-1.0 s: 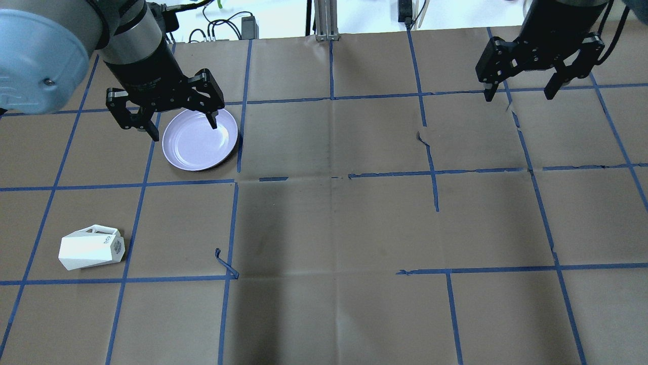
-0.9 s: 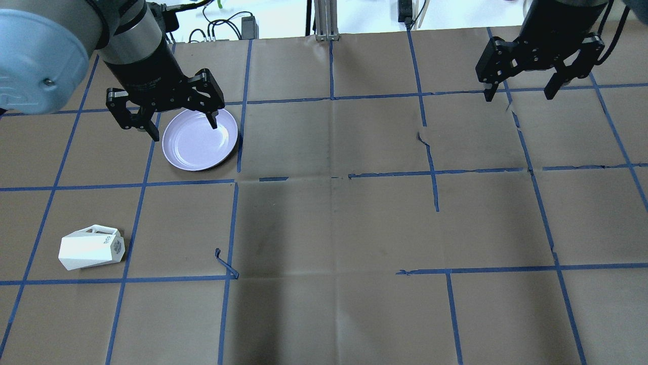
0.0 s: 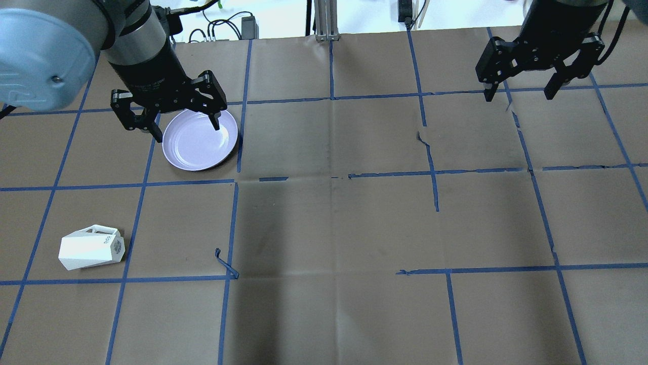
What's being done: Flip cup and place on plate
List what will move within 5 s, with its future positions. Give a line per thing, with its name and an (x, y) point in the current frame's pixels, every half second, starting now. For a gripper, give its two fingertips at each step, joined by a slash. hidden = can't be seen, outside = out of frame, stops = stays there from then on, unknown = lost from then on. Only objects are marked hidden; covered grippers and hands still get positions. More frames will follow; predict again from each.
white faceted cup: (91, 247) (91, 247) (91, 247) (91, 247) (91, 247) (91, 247) (91, 247) (91, 247) (91, 247) (91, 247) (80, 237)
robot's left gripper: (164, 137)/(215, 126) (150, 134)/(202, 123) (74, 124)/(126, 115) outside/(7, 151) outside outside (17, 231)/(11, 221) (58, 242)/(39, 234) (73, 246)/(50, 237) (79, 243)/(68, 239) (66, 232)/(65, 232)

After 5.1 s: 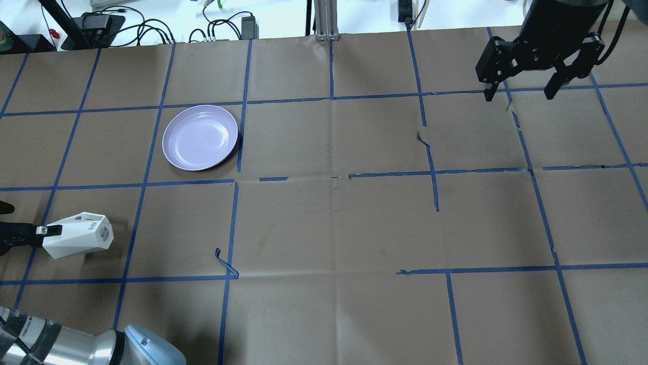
white faceted cup: (78, 235) (40, 212) (45, 182) (85, 138) (128, 108) (163, 114) (183, 129) (190, 135) stops
robot's left gripper: (62, 229)/(61, 229) (16, 204)/(14, 204) (28, 168)/(27, 167) (87, 119)/(87, 118) (140, 91)/(142, 91) (177, 101)/(178, 101) (200, 120)/(202, 120) (203, 127)/(205, 127) (197, 129)/(210, 128) (172, 119)/(210, 117) (171, 119)/(219, 114)

